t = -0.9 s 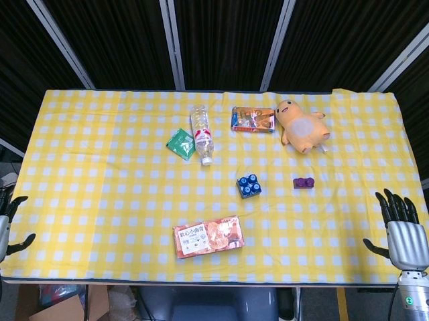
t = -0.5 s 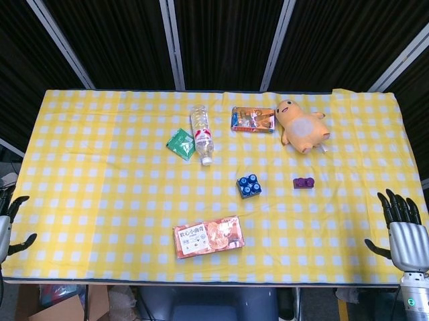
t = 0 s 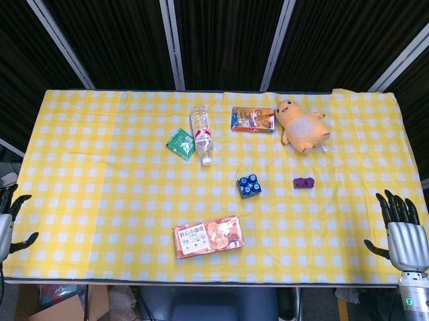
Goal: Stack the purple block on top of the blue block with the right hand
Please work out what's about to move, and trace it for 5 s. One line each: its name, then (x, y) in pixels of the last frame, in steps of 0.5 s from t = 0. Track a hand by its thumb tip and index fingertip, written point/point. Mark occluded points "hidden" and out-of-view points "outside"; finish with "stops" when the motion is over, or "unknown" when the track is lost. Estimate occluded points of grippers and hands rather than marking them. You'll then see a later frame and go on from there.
purple block: (304, 183) (304, 183) (304, 183) (304, 183) (304, 183) (304, 183) (304, 183) (304, 183) (303, 183) (302, 181) (285, 181)
left robot hand: (38, 233)/(31, 196) (37, 233)/(29, 197) (36, 232)/(29, 196) (33, 232)/(25, 195) (32, 231)/(23, 195) (30, 231)/(22, 195) (32, 231)/(23, 196) stops
right robot hand: (365, 240)/(377, 194) (354, 233)/(363, 188) (326, 212)/(325, 174) (316, 197)/(313, 170) (310, 194)/(308, 172) (307, 192)/(305, 172) (308, 192)/(306, 174) (305, 191)/(304, 177) (304, 188)/(304, 178) (304, 185)/(303, 175) (288, 186)/(286, 176)

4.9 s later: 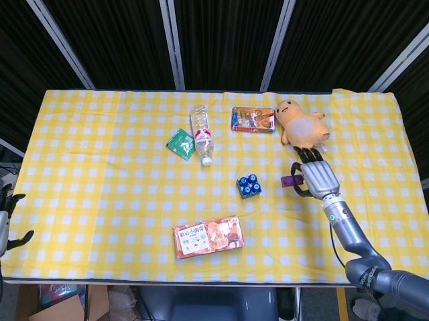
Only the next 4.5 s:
purple block: (292, 181) (258, 184) (249, 185) (253, 186) (253, 188) (253, 189) stops
right robot hand: (294, 185)/(293, 175) (262, 189)/(258, 178) (253, 189)/(249, 178) (256, 191)/(253, 179) (257, 192)/(253, 181) (256, 194)/(252, 183) (256, 195)/(252, 184) (255, 196)/(249, 179) (263, 196)/(252, 160) (298, 206)/(292, 165)

